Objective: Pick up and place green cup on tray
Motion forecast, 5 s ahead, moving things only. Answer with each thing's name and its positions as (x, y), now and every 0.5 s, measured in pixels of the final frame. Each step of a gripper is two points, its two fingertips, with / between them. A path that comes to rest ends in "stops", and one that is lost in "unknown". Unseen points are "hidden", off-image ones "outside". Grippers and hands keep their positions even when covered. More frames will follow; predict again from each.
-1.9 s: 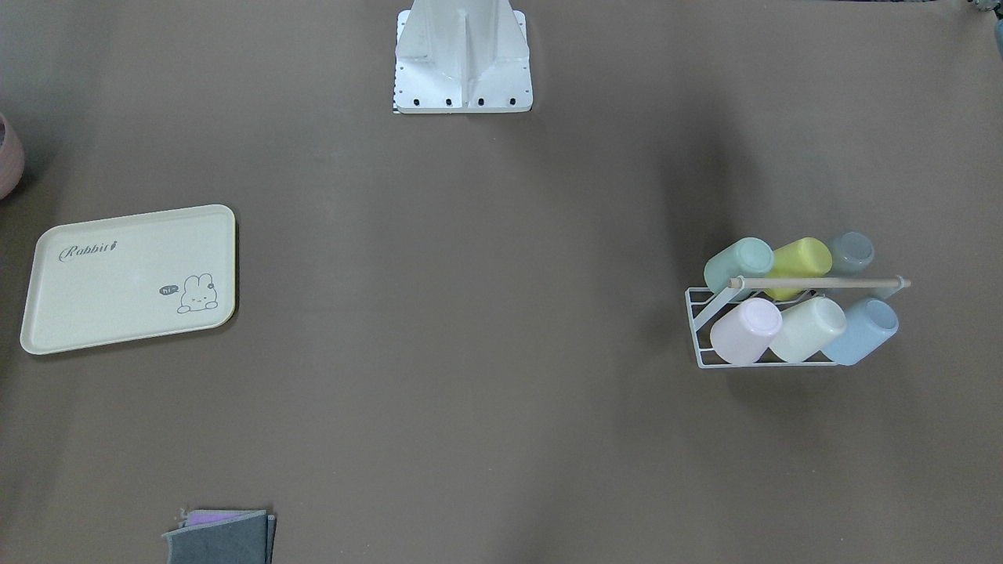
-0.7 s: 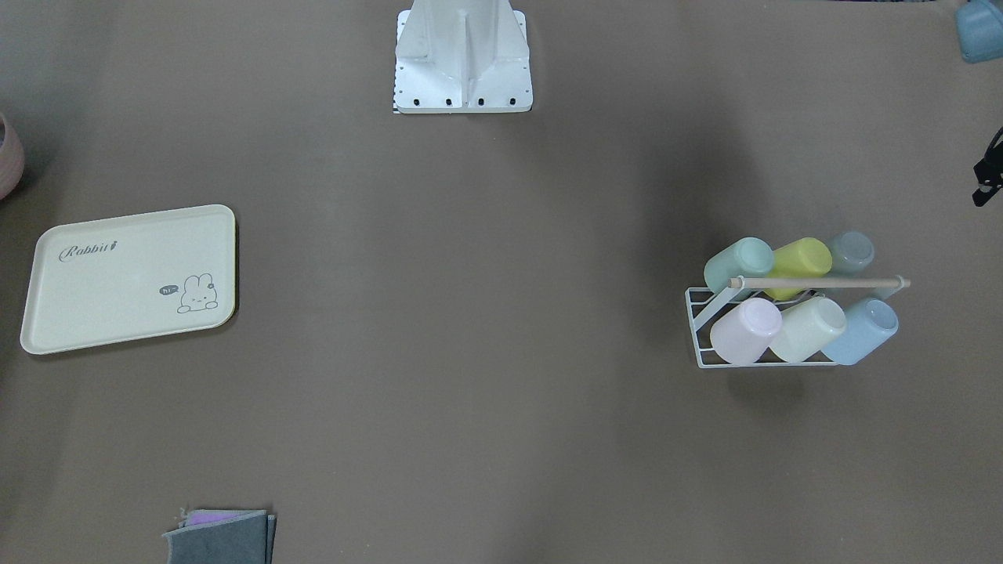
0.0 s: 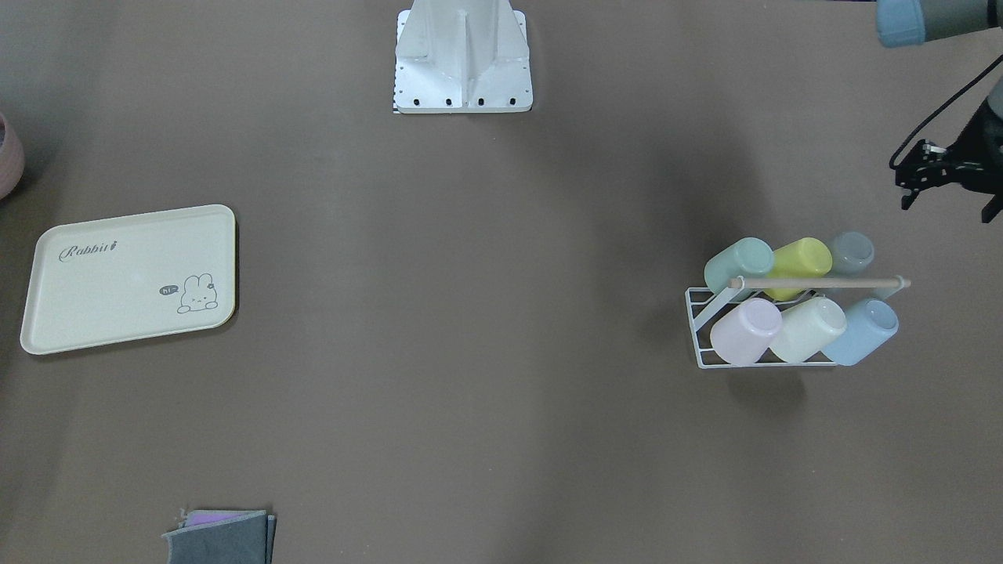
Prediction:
robot's left gripper: (974, 221)/(900, 207) (879, 232)/(818, 201) (833, 209)/(790, 176) (777, 196)/(763, 163) (723, 225)/(737, 188) (708, 244)/(733, 206) (715, 260)/(741, 224) (715, 273)/(744, 239) (716, 280)/(745, 247) (727, 289)/(756, 255) (734, 298)/(763, 265)
robot's right gripper: outside outside outside outside (66, 269)/(5, 281) (73, 276)/(11, 292) (55, 269)/outside (46, 268)/outside (42, 281)/outside (38, 289)/outside (39, 289)/outside

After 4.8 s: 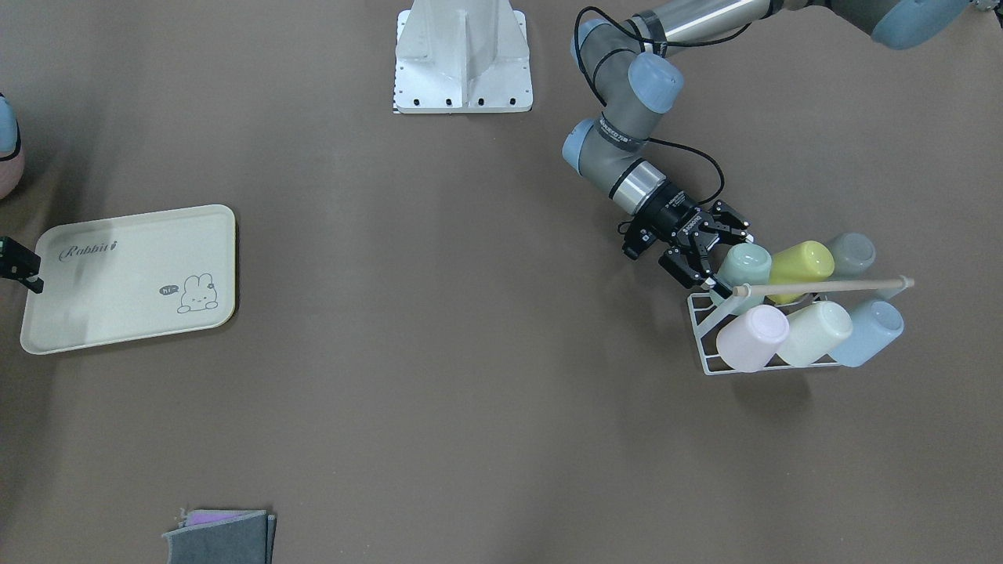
green cup: (743, 269) (754, 281) (753, 280) (749, 278) (751, 267) (760, 240) (769, 214) stops
white rabbit tray: (130, 279) (130, 279) (130, 279) (130, 279) (130, 279) (130, 279) (130, 279) (136, 275) (164, 304) (197, 342) (231, 379)
robot's left gripper: (734, 295)/(763, 262) (734, 300)/(762, 268) (738, 299)/(761, 274) (734, 295)/(757, 270) (744, 271)/(766, 245) (754, 237)/(773, 212) (763, 220)/(777, 195) stops
robot's right gripper: (38, 290)/outside (44, 286)/outside (54, 283)/outside (56, 283)/outside (60, 282)/(1, 295) (58, 283)/(7, 294) (55, 285)/(15, 293) (46, 287)/(42, 288) (41, 291)/(38, 292) (62, 337)/(59, 337) (122, 372)/(119, 372)

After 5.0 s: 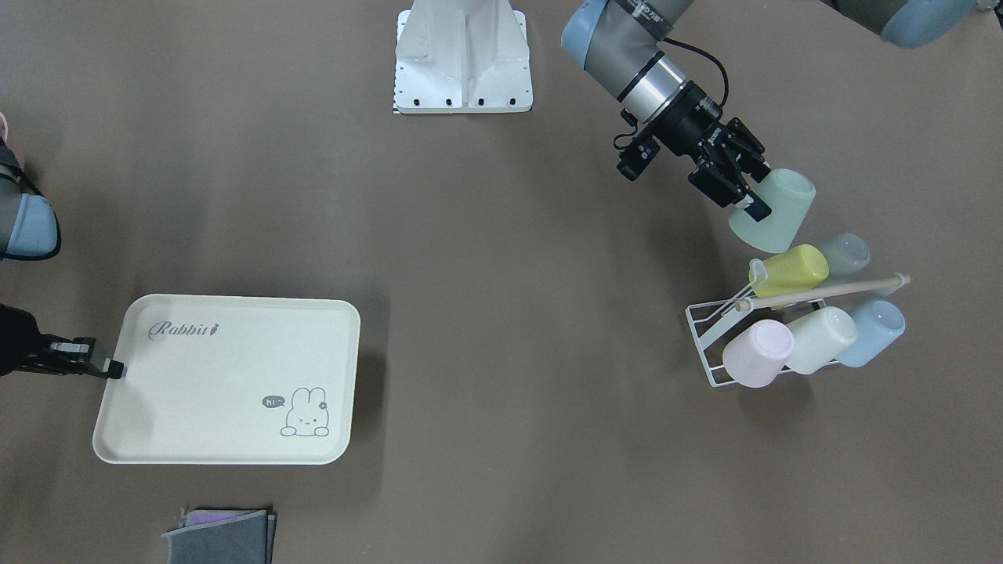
green cup: (773, 210) (758, 214) (743, 217) (728, 221) (678, 239) (630, 254) (594, 260) (560, 266) (529, 272) (498, 289) (472, 303)
white rabbit tray: (229, 379) (286, 364) (344, 348) (402, 333) (442, 320) (470, 312) stops
robot's left gripper: (768, 217)/(780, 192) (768, 214)/(769, 193) (767, 213)/(751, 201) (751, 212)/(716, 213) (706, 226)/(663, 233) (652, 246)/(606, 250) (611, 250)/(565, 251) (585, 258)/(538, 255) (554, 266)/(506, 259) (519, 284)/(472, 276) (499, 301)/(455, 293)
robot's right gripper: (121, 371)/(118, 372) (174, 361)/(171, 361) (231, 341)/(228, 341) (302, 329)/(299, 329) (359, 313)/(357, 313) (378, 308)/(372, 309) (364, 315)/(321, 320) (254, 319)/(195, 324) (155, 308)/(85, 317) (116, 297)/(46, 303) (108, 298)/(39, 304)

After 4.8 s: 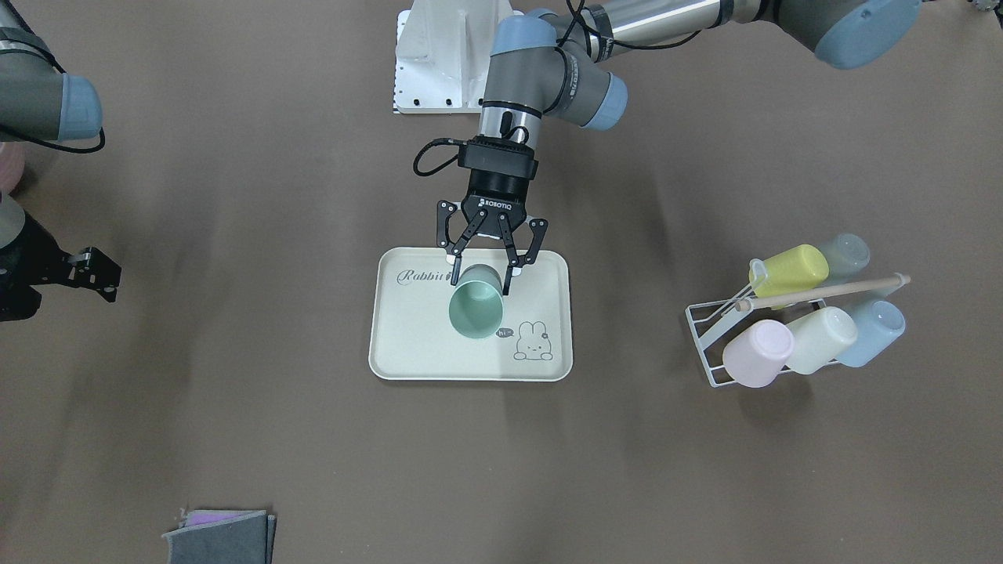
green cup: (476, 301) (462, 306) (455, 312) (459, 318) (463, 319) (466, 318) (468, 317) (472, 320) (475, 323) (479, 327) (482, 336)
robot's left gripper: (500, 297)/(455, 289) (499, 309)/(454, 300) (477, 305)/(433, 295) (484, 311)/(441, 302) (492, 313)/(450, 307) (487, 306)/(446, 300) (492, 310)/(451, 306) (498, 315)/(458, 312) (500, 318)/(459, 316) (502, 323)/(462, 321) (506, 333)/(465, 332)
robot's right gripper: (110, 297)/(40, 303) (103, 298)/(33, 303) (100, 297)/(30, 302) (99, 297)/(29, 301) (99, 297)/(29, 302) (98, 298)/(28, 302) (97, 298)/(27, 302) stops

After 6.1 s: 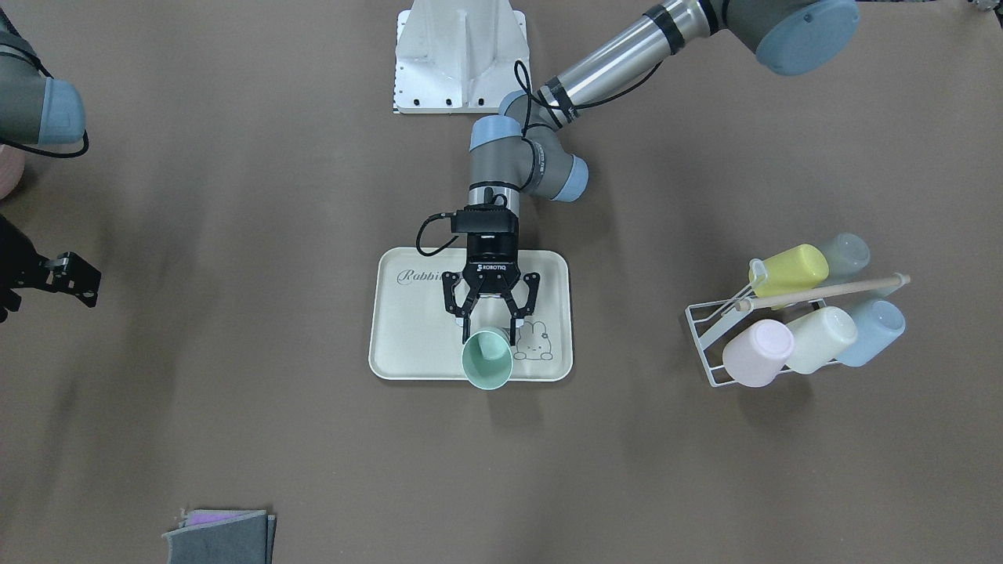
green cup: (487, 357) (487, 353) (483, 345) (480, 336) (482, 326) (484, 316) stops
robot's left gripper: (509, 348)/(468, 347) (508, 344)/(467, 342) (503, 336)/(462, 334) (501, 328)/(461, 325) (498, 325)/(460, 321) (510, 317)/(454, 311) (502, 305)/(446, 294) (491, 299)/(435, 284) (482, 298)/(426, 281) (468, 309)/(415, 289) (472, 321)/(418, 296)
robot's right gripper: (91, 302)/(21, 306) (90, 307)/(20, 310) (91, 307)/(22, 310) (90, 312)/(21, 315) (86, 313)/(16, 316) (84, 315)/(14, 318) (81, 317)/(11, 321) (85, 323)/(15, 327) stops

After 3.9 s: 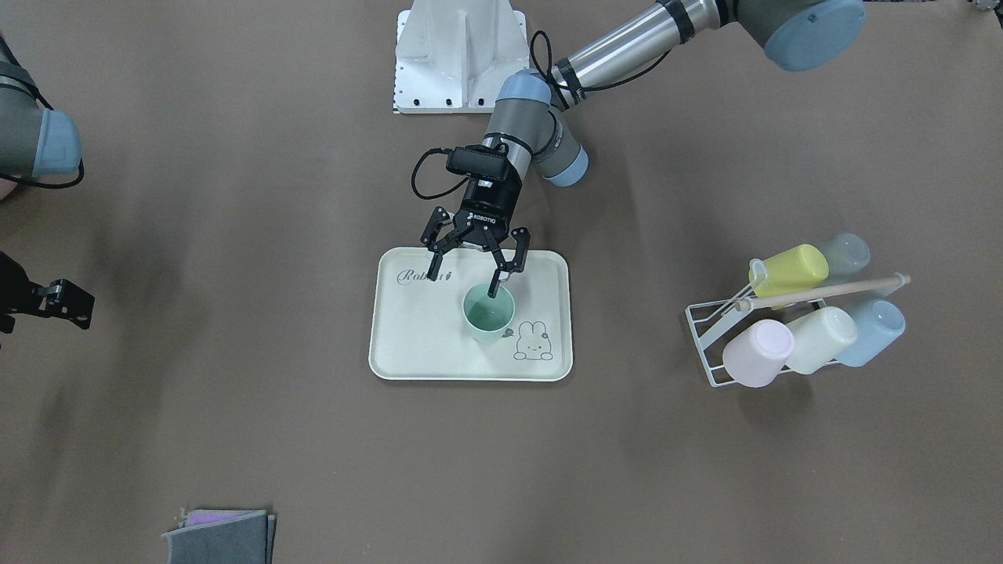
robot's left gripper: (485, 298)/(429, 281) (472, 306)/(418, 287) (461, 310)/(408, 286) (553, 381)/(491, 352) (758, 413)/(679, 390) (973, 358)/(900, 357) outside/(979, 291) outside outside outside outside

